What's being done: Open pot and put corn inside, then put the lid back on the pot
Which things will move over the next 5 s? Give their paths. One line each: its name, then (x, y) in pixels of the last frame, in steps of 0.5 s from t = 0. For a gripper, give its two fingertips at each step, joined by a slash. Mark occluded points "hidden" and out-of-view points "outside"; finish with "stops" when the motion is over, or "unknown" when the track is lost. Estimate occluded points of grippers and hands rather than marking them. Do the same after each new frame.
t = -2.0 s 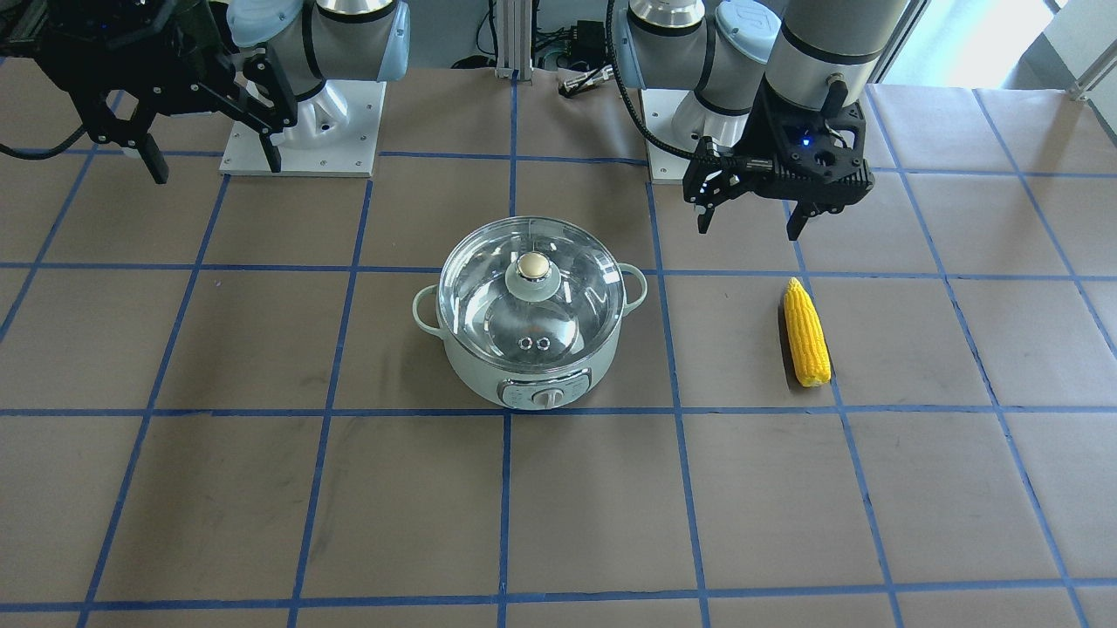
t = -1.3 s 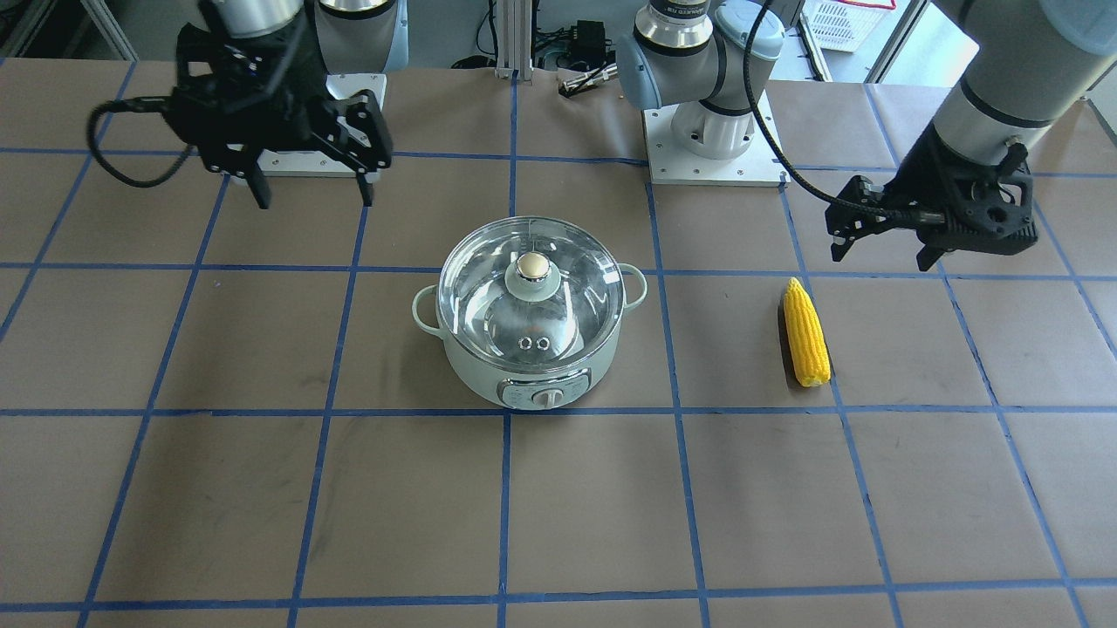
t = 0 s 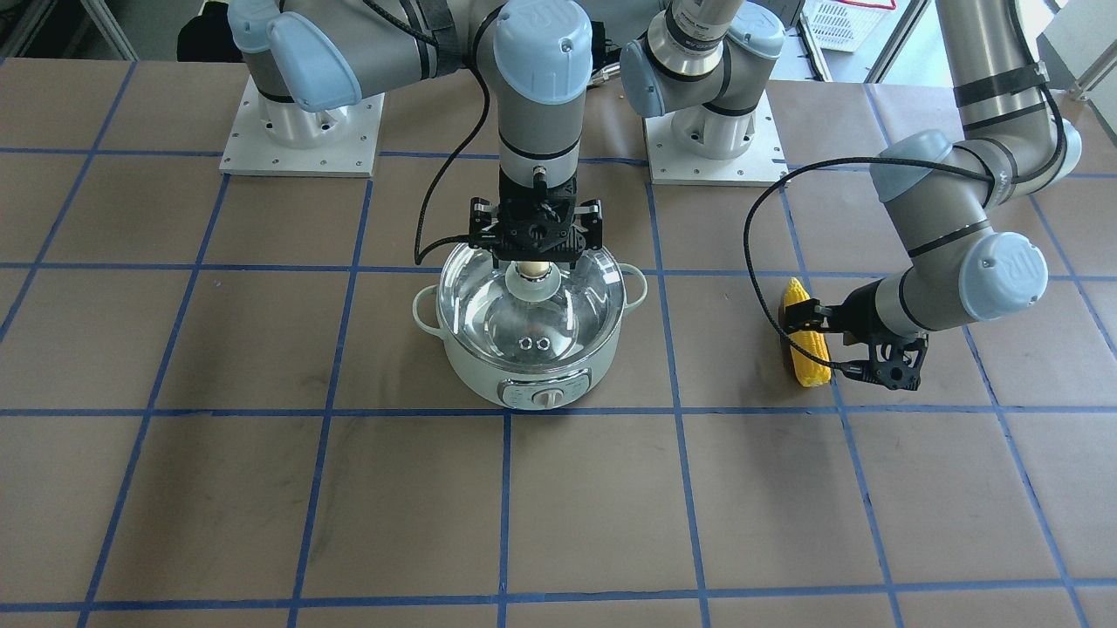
glass pot lid: (531, 288) (531, 288) (531, 288) (531, 289) (532, 291) (498, 291) (379, 291) (222, 291) (206, 291) stops
yellow corn cob: (806, 333) (806, 333) (811, 329) (826, 316) (842, 302) (824, 288) (732, 268) (610, 245) (560, 284) (536, 309) (536, 307)
robot's left gripper: (843, 337)/(788, 327) (834, 342)/(781, 333) (829, 341)/(780, 338) (818, 337)/(794, 338) (853, 309)/(829, 314) (849, 292)/(830, 297) (748, 271)/(727, 275) (622, 250)/(600, 251) (568, 285)/(547, 286) (547, 316)/(526, 318) (549, 304)/(528, 305)
robot's right gripper: (568, 271)/(498, 268) (572, 281)/(502, 279) (569, 282)/(502, 280) (563, 285)/(509, 284) (554, 289)/(517, 289) (541, 279)/(502, 279) (377, 284)/(330, 286) (225, 281)/(176, 285) stops

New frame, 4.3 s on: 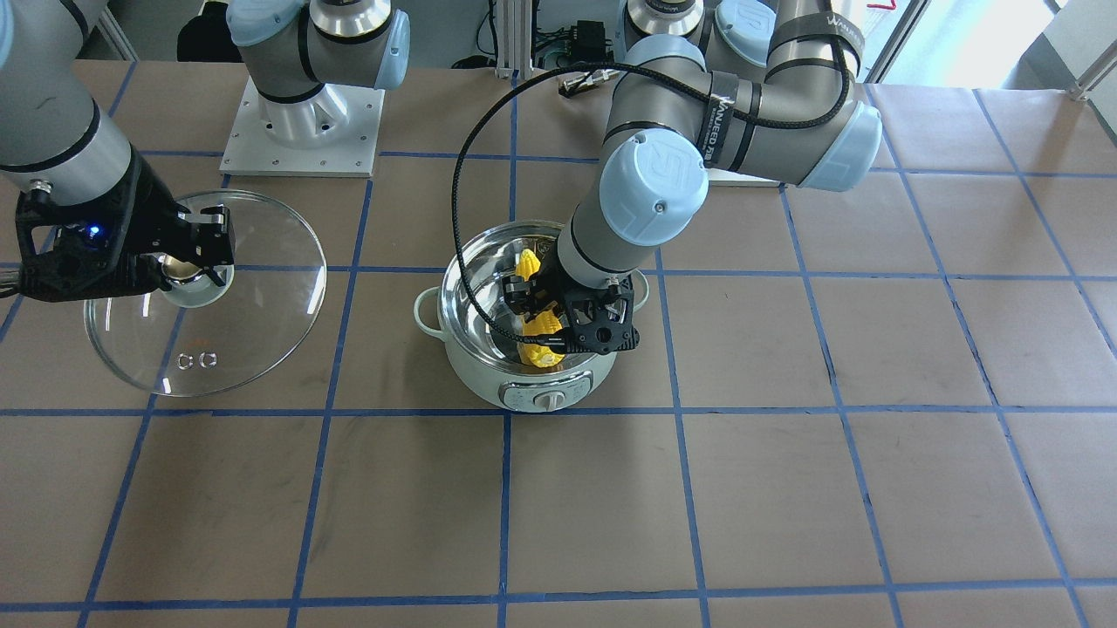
glass pot lid: (204, 291) (207, 291) (210, 291) (231, 287) (305, 279) (402, 276) (498, 274) (552, 276) (541, 287) (533, 293) (532, 294)
robot's left gripper: (551, 314)/(530, 315) (549, 307)/(528, 309) (552, 303)/(524, 306) (580, 297)/(515, 306) (670, 310)/(598, 318) (825, 278)/(739, 284) (865, 239)/(773, 248) stops
robot's right gripper: (217, 279)/(168, 283) (219, 279)/(170, 283) (222, 278)/(174, 281) (240, 277)/(192, 279) (322, 268)/(275, 268) (470, 250)/(428, 249) (569, 246)/(531, 250) (570, 262)/(533, 271) (551, 280)/(513, 285) (552, 288)/(514, 290) (552, 290)/(514, 293)

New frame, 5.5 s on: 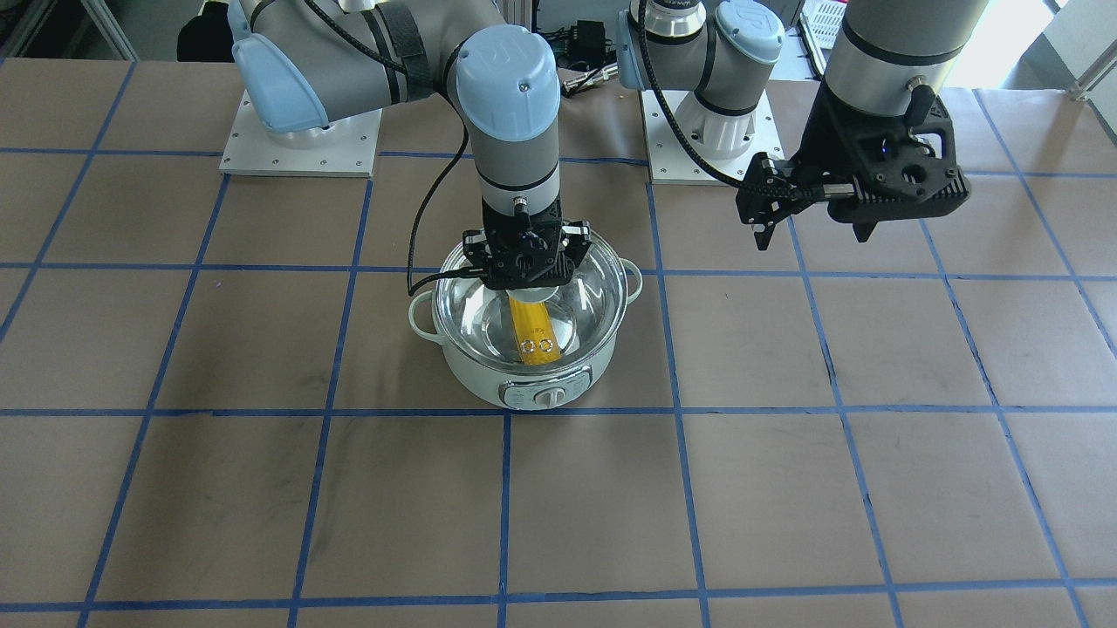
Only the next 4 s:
robot's left gripper: (854, 236)/(764, 245) (827, 245)/(742, 250) (798, 237)/(715, 237) (785, 217)/(705, 217) (785, 223)/(705, 222) stops
robot's right gripper: (550, 288)/(513, 291) (549, 286)/(512, 288) (549, 287)/(512, 291) (548, 287)/(511, 291) (552, 287)/(508, 291) (533, 286)/(458, 293) (364, 229)/(269, 238) (320, 190)/(220, 199) (316, 193)/(216, 201)

